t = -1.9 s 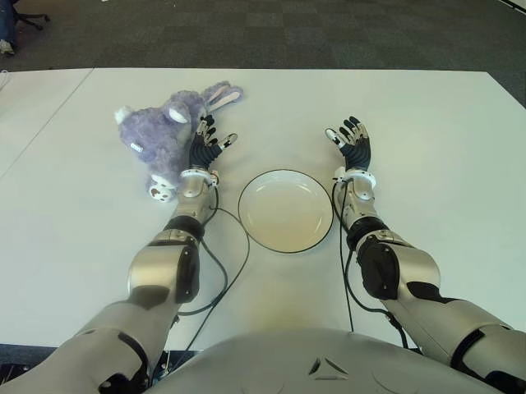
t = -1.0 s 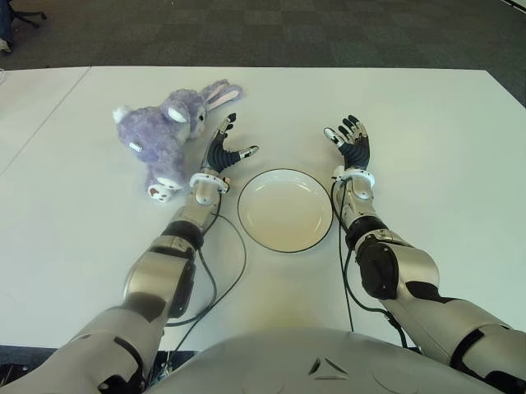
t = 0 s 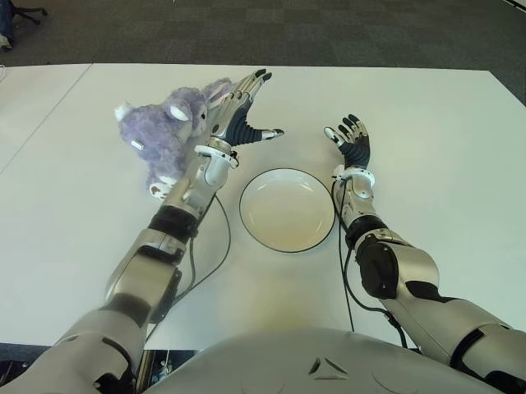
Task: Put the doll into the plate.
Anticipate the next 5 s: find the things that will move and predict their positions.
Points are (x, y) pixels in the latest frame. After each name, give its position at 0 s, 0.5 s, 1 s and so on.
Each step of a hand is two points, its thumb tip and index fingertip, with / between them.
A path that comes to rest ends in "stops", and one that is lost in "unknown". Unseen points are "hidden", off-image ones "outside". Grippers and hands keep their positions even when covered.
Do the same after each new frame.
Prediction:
purple plush rabbit: (170, 131) (170, 131) (170, 131) (170, 131) (170, 131) (170, 131) (170, 131) (170, 131) (172, 131) (178, 130) (190, 126)
hand on the left: (284, 132)/(270, 75) (286, 105)/(275, 43) (299, 70)/(292, 7) (273, 67)/(270, 0) (250, 86)/(250, 21) (215, 107)/(215, 46) (176, 120)/(177, 60) (150, 134)/(153, 78) (136, 149)/(135, 101) (155, 150)/(148, 116) (176, 145)/(167, 112)

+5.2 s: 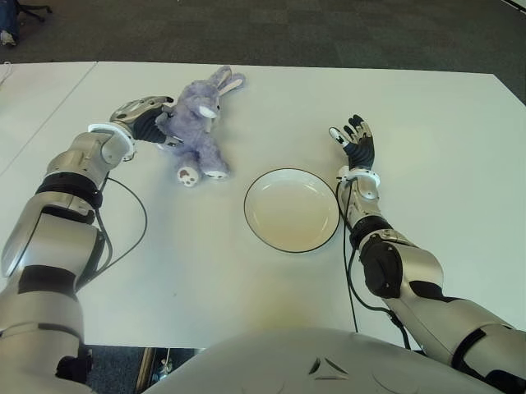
purple plush rabbit: (194, 125) (204, 121) (208, 119) (211, 117) (214, 117) (215, 117) (217, 117) (220, 118) (225, 123) stops
hand on the left: (182, 144)/(173, 111) (195, 144)/(185, 109) (196, 148)/(190, 110) (196, 149)/(194, 111) (191, 137)/(196, 111) (188, 130)/(197, 110) (190, 128)/(198, 109) (193, 127)/(201, 109) (199, 122)/(211, 105) (208, 109)/(226, 98) (213, 100)/(230, 90)

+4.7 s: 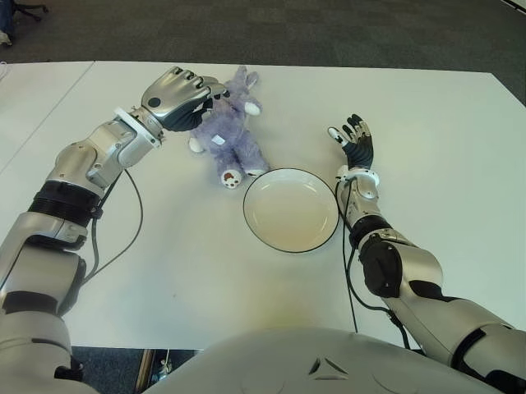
hand on the left: (211, 104)/(228, 94) (214, 96)/(231, 85) (211, 89)/(228, 80) (220, 126)/(228, 93) (222, 144)/(229, 101) (220, 149)/(229, 104) (218, 146)/(227, 105) (220, 144)/(230, 98) (223, 135)/(232, 83) (225, 123)/(233, 65) (230, 123)/(236, 66)

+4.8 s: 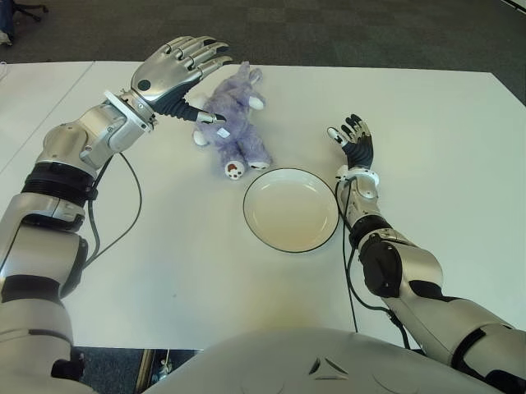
purple plush rabbit: (230, 121) (230, 121) (230, 121) (230, 121) (228, 120) (227, 119) (206, 119) (187, 121) (180, 124) stops
hand on the left: (226, 120)/(233, 60) (236, 127)/(240, 75) (246, 135)/(248, 91) (254, 141)/(253, 104) (252, 143)/(251, 109) (251, 145)/(248, 113) (236, 146)/(229, 118) (224, 144)/(218, 118) (213, 147)/(213, 120) (212, 147)/(215, 122) (212, 146)/(219, 126)

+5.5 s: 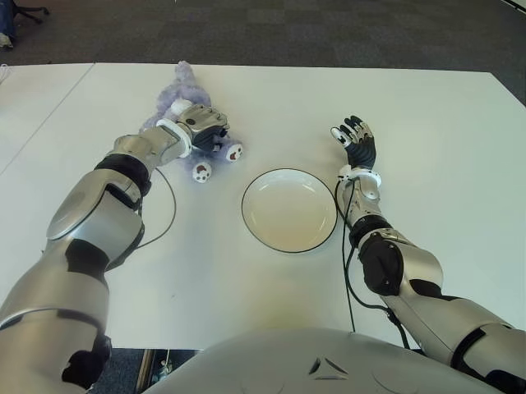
purple plush rabbit: (188, 124) (200, 130) (197, 130) (193, 130) (193, 130) (193, 130) (193, 130) (193, 130) (193, 130) (194, 130) (200, 130)
hand on the left: (220, 145)/(228, 128) (238, 147)/(248, 145) (245, 150)/(252, 152) (247, 149)/(255, 151) (241, 150)/(253, 140) (217, 130)/(227, 89) (185, 87)/(178, 20) (166, 108)/(155, 44) (172, 112)/(165, 66) (197, 131)/(190, 94) (221, 138)/(215, 105)

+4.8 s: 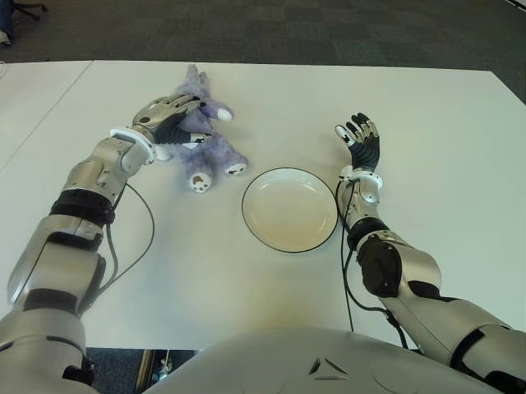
purple plush rabbit: (195, 130) (208, 128) (209, 128) (210, 128) (210, 130) (210, 130) (211, 130) (216, 129) stops
hand on the left: (212, 138)/(205, 104) (234, 137)/(228, 107) (233, 140)/(228, 110) (234, 145)/(230, 114) (223, 144)/(228, 120) (223, 144)/(229, 123) (227, 145)/(232, 126) (238, 149)/(243, 126) (240, 149)/(246, 128) (241, 149)/(248, 130) (240, 151)/(249, 133)

